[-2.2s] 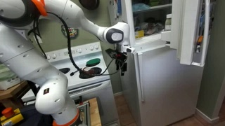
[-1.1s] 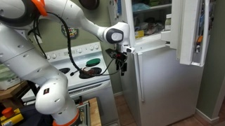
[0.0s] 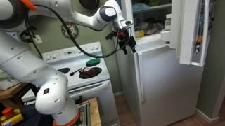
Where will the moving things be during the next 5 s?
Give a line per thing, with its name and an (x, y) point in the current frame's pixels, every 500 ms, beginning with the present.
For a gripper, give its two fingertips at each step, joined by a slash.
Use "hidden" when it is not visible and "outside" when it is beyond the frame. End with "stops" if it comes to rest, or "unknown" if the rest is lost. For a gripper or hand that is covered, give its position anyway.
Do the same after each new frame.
gripper: (135, 53)/(127, 54) (136, 51)/(128, 53) (140, 28)/(131, 36) (140, 18)/(131, 28) (142, 5)/(133, 17) outside/(136, 2) outside outside outside outside outside

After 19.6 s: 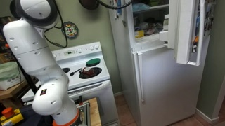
white freezer door: (187, 29) (187, 29) (188, 29) (189, 29) (191, 29) (192, 30) (193, 30) (195, 30) (196, 30) (198, 30) (200, 30)

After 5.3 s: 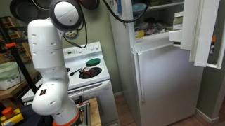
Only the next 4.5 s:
white freezer door: (201, 30) (200, 30) (200, 30) (199, 30) (198, 30) (198, 30) (197, 30) (196, 30) stops

